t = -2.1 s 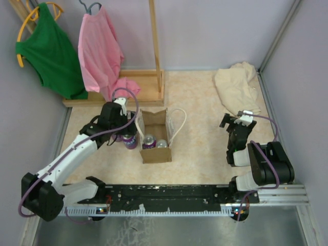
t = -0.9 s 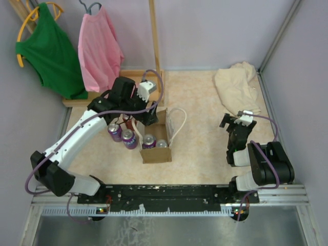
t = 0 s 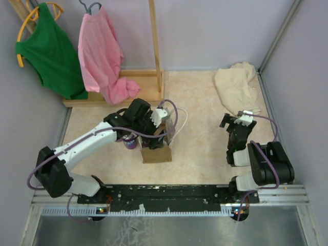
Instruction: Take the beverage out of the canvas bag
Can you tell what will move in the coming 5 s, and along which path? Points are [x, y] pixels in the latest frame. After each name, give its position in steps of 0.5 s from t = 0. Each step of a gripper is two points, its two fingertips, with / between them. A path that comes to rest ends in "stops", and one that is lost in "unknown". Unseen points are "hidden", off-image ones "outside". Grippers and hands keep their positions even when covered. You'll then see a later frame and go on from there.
robot's left gripper: [154, 132]/[163, 146] [158, 116]/[167, 131] [155, 117]/[165, 131] [160, 120]/[168, 134] [154, 130]/[162, 144] [154, 138]/[162, 152] [156, 133]/[163, 148] [156, 134]/[163, 149] [157, 134]/[163, 150] [160, 137]/[165, 153] [161, 139]/[165, 153]

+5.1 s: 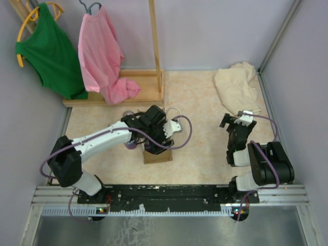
red soda can: hidden hidden [163, 143] [164, 137] [161, 118] [145, 105] [119, 101] [106, 123] [111, 141] [114, 151] [116, 152]
robot's left gripper: [162, 140]/[165, 153] [162, 142]/[165, 152] [162, 133]/[166, 144] [161, 124]/[167, 135] [157, 106]/[165, 116] [140, 95]/[151, 103] [111, 91]/[125, 95] [97, 118]/[112, 118] [102, 137]/[115, 134] [105, 146]/[118, 143] [107, 149]/[119, 145]

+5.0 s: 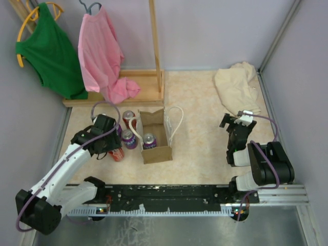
purple soda can: [150, 143] [150, 143] [150, 143] [150, 143] [150, 143] [150, 143] [149, 143] [148, 142] [148, 142] [148, 142] [152, 134]
robot's left gripper: [107, 149]/[119, 145] [105, 150]/[120, 143] [100, 143]/[117, 134] [114, 104]/[131, 103] [150, 97]/[162, 107] [149, 122]/[160, 132] [145, 135]/[157, 145] [142, 136]/[155, 146] [145, 137]/[156, 145] [146, 138]/[156, 145] [149, 127]/[158, 135]

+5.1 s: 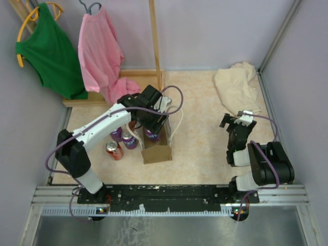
purple soda can: [152, 133] [149, 115] hidden hidden [118, 128] [124, 146] [128, 155] [129, 156] [130, 159] stops
brown canvas bag: [155, 135] [155, 135] [155, 135] [155, 135] [155, 135] [155, 135] [157, 134] [160, 131] [163, 129] [165, 128] [167, 128]
robot's left gripper: [149, 126]/[159, 133] [144, 109]/[155, 117] [128, 93]/[141, 100] [107, 99]/[123, 103] [114, 123]/[129, 127] [119, 143]/[132, 145] [122, 147]/[135, 149] [124, 148]/[137, 151] [124, 153]/[137, 154] [125, 154]/[137, 155] [125, 146]/[142, 147]

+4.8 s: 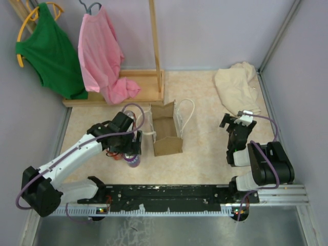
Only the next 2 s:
robot's left gripper: [123, 152]/[140, 153] [126, 131]/[144, 132] [95, 115]/[115, 111] [73, 121]/[90, 111] [74, 130]/[90, 118]

